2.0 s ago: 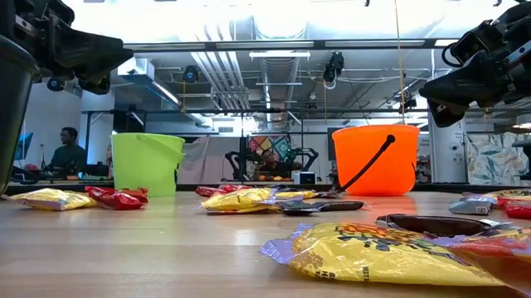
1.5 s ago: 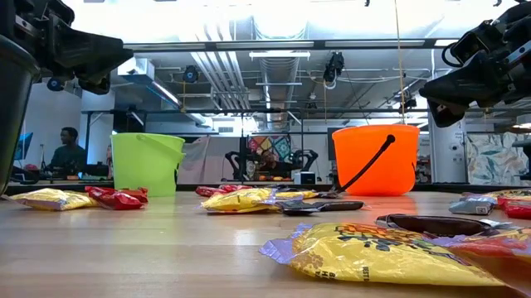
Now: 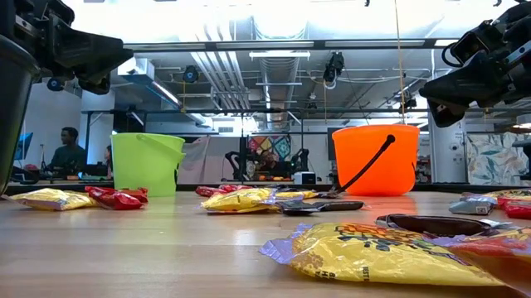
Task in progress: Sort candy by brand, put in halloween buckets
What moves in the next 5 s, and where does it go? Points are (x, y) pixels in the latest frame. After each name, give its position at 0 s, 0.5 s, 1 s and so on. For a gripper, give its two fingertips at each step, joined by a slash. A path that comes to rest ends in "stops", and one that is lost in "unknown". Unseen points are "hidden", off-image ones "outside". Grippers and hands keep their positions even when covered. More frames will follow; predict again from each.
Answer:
yellow candy packet: (239, 199) (239, 199) (239, 199) (239, 199) (239, 199) (239, 199) (239, 199) (237, 196) (237, 193) (263, 168) (305, 130)
yellow and purple candy packet: (242, 204) (242, 204) (242, 204) (242, 204) (242, 204) (242, 204) (242, 204) (242, 204) (229, 202) (220, 201) (220, 202)
robot's left gripper: (132, 55)/(124, 48) (132, 54)/(124, 48) (123, 5)/outside (129, 4)/outside (167, 35)/(163, 24) (182, 48)/(181, 39) (178, 58)/(180, 51) (176, 52)/(177, 45) (180, 64)/(181, 57) (185, 67)/(187, 61) (187, 60)/(189, 53)
robot's right gripper: (426, 102)/(423, 106) (426, 102)/(423, 106) (419, 77)/(415, 81) (403, 38)/(401, 43) (384, 57)/(382, 61) (324, 77)/(323, 81) (261, 111)/(259, 117) (266, 195)/(266, 197) (268, 201)/(268, 201) (267, 172)/(267, 172) (292, 114)/(292, 114)

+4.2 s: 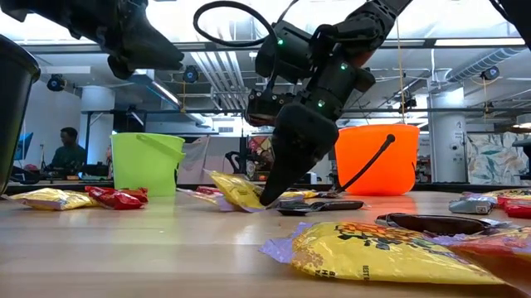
yellow candy packet: (237, 191) (280, 153) (322, 115) (361, 90) hidden hidden hidden hidden hidden hidden hidden
black bucket: (12, 112) (12, 112) (12, 112) (12, 112) (12, 112) (12, 112) (12, 112) (10, 107) (7, 99) stops
robot's left gripper: (183, 67)/(184, 60) (186, 64)/(187, 57) (188, 59)/(189, 52) (198, 54)/(200, 46) (206, 58)/(208, 50) (230, 44)/(232, 33) (175, 126)/(175, 124) (146, 161)/(133, 161) (175, 142)/(163, 141) (188, 26)/(185, 20) (160, 16)/(159, 11)
robot's right gripper: (268, 201)/(268, 201) (269, 145)/(269, 145) (318, 95)/(318, 95) (388, 97)/(388, 97) (389, 106)/(396, 103) (368, 91)/(378, 88) (366, 80)/(374, 80) (365, 89)/(375, 89) (364, 89)/(374, 89) (271, 72)/(279, 78) (211, 135)/(226, 135)

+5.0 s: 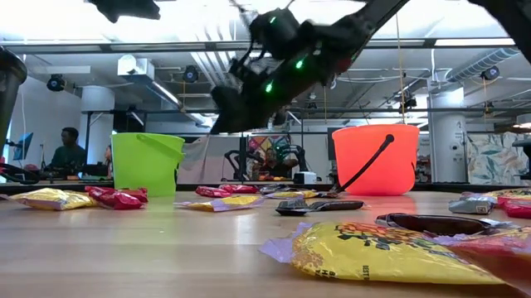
red candy packet: (212, 192) (211, 192) (213, 190) (238, 106) hidden hidden hidden (128, 23) hidden hidden hidden
robot's left gripper: (160, 16)/(159, 11) (157, 14)/(155, 9) (172, 17)/(171, 12) (172, 22)/(161, 10) outside outside outside (181, 25)/(182, 20) outside outside outside
robot's right gripper: (211, 135)/(226, 135) (211, 191)/(230, 189) (223, 197)/(225, 197) (266, 115)/(266, 115) outside outside outside (328, 36)/(326, 54) (335, 59)/(338, 81) (348, 70)/(357, 91) (319, 44)/(326, 63)

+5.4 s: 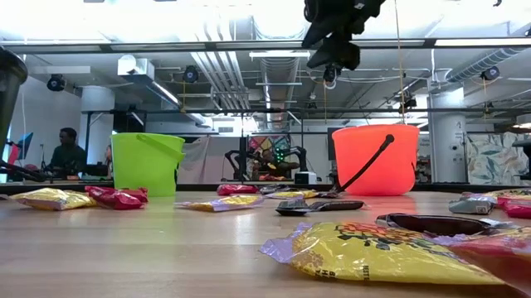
yellow and purple candy packet: (221, 203) (221, 203) (221, 203) (221, 202) (226, 179) (273, 124) (330, 92) hidden hidden hidden hidden
robot's left gripper: outside outside (158, 13)/(155, 6) (155, 24)/(151, 18) (154, 27)/(153, 23) (159, 3)/outside (185, 33)/(187, 28) (192, 41)/(196, 35) (178, 47)/(181, 42) (171, 35)/(172, 30) (173, 18)/(172, 11)
robot's right gripper: (304, 47)/(309, 65) (269, 73)/(271, 90) (246, 129)/(257, 143) (232, 198)/(245, 203) (236, 211)/(238, 211) (277, 89)/(278, 90) (363, 98)/(364, 98) (379, 114)/(380, 114) (376, 122)/(383, 121) (355, 66)/(358, 75) (349, 73)/(342, 85)

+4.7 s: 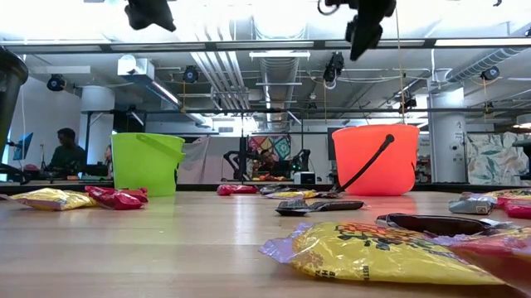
brown chocolate bar: (339, 205) (339, 205) (337, 205) (331, 202) hidden hidden hidden (228, 8) (178, 64) (152, 100) (148, 127)
dark and silver chocolate bar: (295, 208) (295, 208) (295, 208) (280, 207) (270, 207) stops
robot's left gripper: (172, 27)/(172, 21) (172, 22)/(170, 15) (174, 22)/(172, 14) (176, 20)/(174, 13) (190, 15)/(188, 9) outside outside outside (178, 62)/(178, 62) (154, 97)/(154, 96) (153, 126)/(153, 126)
robot's right gripper: (355, 47)/(352, 60) (340, 115)/(334, 123) (354, 212)/(345, 211) (344, 220)/(343, 220) (299, 110)/(299, 112) outside outside outside/(234, 4) (253, 25)/(253, 46) (282, 75)/(287, 85) (284, 103)/(289, 107)

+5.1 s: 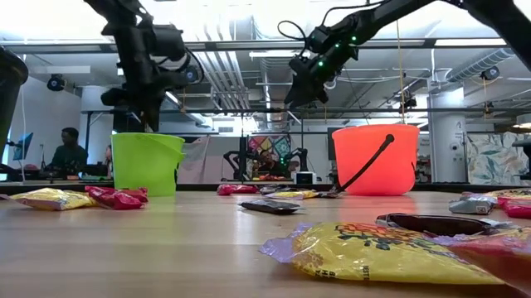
robot's left gripper: (153, 131)/(153, 131) (151, 146)/(152, 146) (148, 148)/(155, 147) (186, 85)/(189, 80) (183, 41)/(184, 33) (189, 47)/(192, 41) (189, 48)/(193, 42) (189, 49)/(192, 42) stops
robot's right gripper: (284, 104)/(288, 108) (286, 102)/(290, 106) (290, 104)/(294, 108) (287, 82)/(290, 93) (293, 93)/(304, 108) (280, 157)/(298, 168) (268, 181)/(282, 184) (279, 208)/(291, 211) (274, 176)/(283, 176) (288, 222)/(303, 218) (296, 234)/(301, 233)

